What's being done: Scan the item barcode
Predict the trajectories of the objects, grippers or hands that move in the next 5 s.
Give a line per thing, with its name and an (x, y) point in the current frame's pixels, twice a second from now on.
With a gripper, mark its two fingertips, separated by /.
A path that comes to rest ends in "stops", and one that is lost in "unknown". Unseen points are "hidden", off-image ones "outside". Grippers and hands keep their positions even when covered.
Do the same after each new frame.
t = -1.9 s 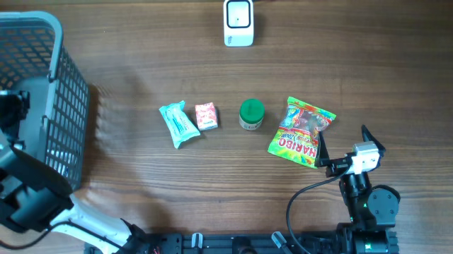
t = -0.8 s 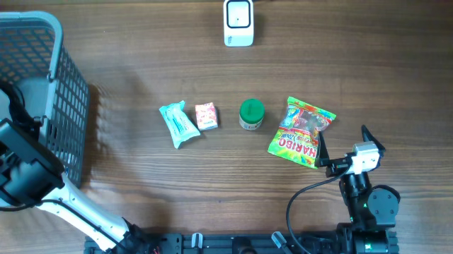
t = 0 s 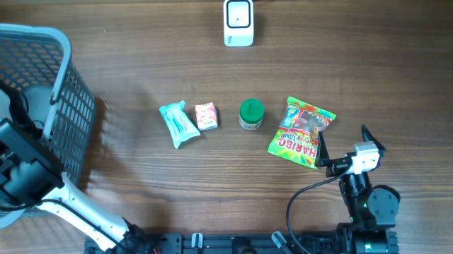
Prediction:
grey plastic basket: (38, 123) (38, 123) (38, 123) (38, 123) (38, 123) (38, 123) (39, 131) (41, 147) stops
robot's left gripper: (42, 175)/(50, 167) (44, 171)/(55, 158) (43, 158)/(44, 158) outside outside/(2, 139) (25, 193)/(41, 162) (44, 202)/(56, 183) (50, 192)/(50, 192) (33, 149)/(33, 149) (28, 166)/(43, 133) (68, 176)/(52, 156)

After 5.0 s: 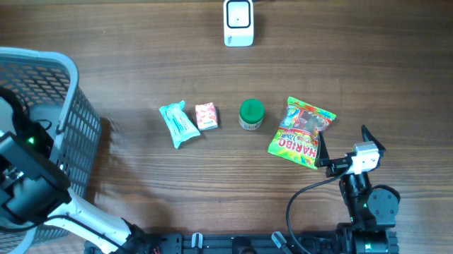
white and blue box: hidden hidden (40, 152) (40, 148) hidden (21, 123) (102, 112) (182, 102) hidden (228, 146) (227, 146)
robot's left gripper: (68, 176)/(52, 157) (56, 171)/(43, 145) (44, 159)/(28, 131) (55, 163)/(41, 137) (53, 160)/(45, 146) (33, 124)/(22, 101) (28, 88)/(11, 60) (182, 114)/(197, 93) (217, 154)/(238, 142) (204, 107)/(237, 88) outside

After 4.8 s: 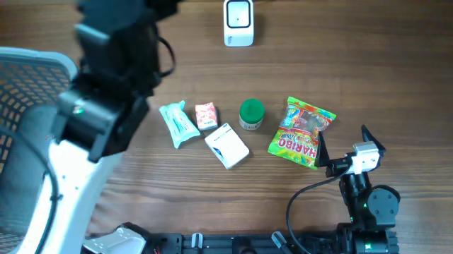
green-lidded jar: (251, 114) (251, 114) (251, 114) (251, 114) (251, 114) (251, 114) (251, 114) (252, 115) (255, 120) (252, 126) (252, 107)
robot's left gripper: outside outside outside outside outside (24, 182)/(70, 165) (104, 154)/(141, 145) (114, 159)/(149, 150) stops
robot's right gripper: (321, 132)/(361, 126) (321, 132)/(361, 126) (321, 133)/(361, 126) (319, 131)/(348, 132) (289, 133)/(303, 142) (252, 110)/(288, 116) (241, 96)/(277, 101) (236, 108)/(268, 113) (242, 122)/(263, 125) (237, 125)/(259, 132) (237, 101)/(259, 106)

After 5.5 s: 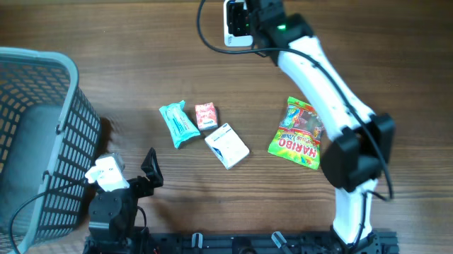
Haribo candy bag: (301, 133) (301, 133) (301, 133) (301, 133) (301, 133) (301, 135) (300, 135) (239, 75) (195, 69) (182, 73) (203, 26)
robot's right gripper: (231, 12)/(255, 9) outside (341, 10)/(369, 12) outside (409, 88)/(425, 115) (288, 102)/(321, 109) (299, 136)/(300, 136) (233, 75)/(233, 74) (179, 74)/(179, 73) (178, 76)/(178, 76) (211, 21)/(211, 21)

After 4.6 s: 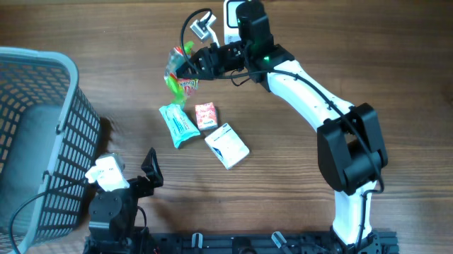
white and blue box: (227, 146) (227, 146) (227, 146) (227, 146) (227, 146) (227, 146) (227, 146) (227, 146) (226, 147) (227, 147) (217, 153)
Haribo candy bag: (181, 74) (209, 14) (243, 12) (323, 58) (426, 126) (434, 130) stops
robot's right gripper: (178, 74)/(178, 74) (214, 13)/(215, 14) outside (343, 50)/(344, 50) (435, 104)/(444, 126) (290, 75)/(319, 88) (216, 138)/(240, 116) (213, 153)/(238, 135) (217, 167)/(244, 151) (218, 162)/(247, 152) (210, 166)/(231, 162)

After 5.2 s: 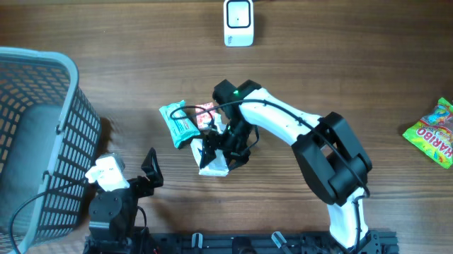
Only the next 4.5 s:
white and blue box: (210, 157) (188, 146) (203, 110) (217, 75) (216, 49) (218, 63) (219, 77) (224, 70) (225, 45) (223, 21)
robot's right gripper: (202, 169)/(223, 172) (177, 139)/(193, 159) (203, 82)/(209, 105) (215, 66)/(218, 90) (212, 62)/(208, 60) (214, 78)/(206, 51) (212, 75)/(208, 56) (223, 88)/(217, 65) (224, 76)/(220, 65) (221, 29)/(227, 36)

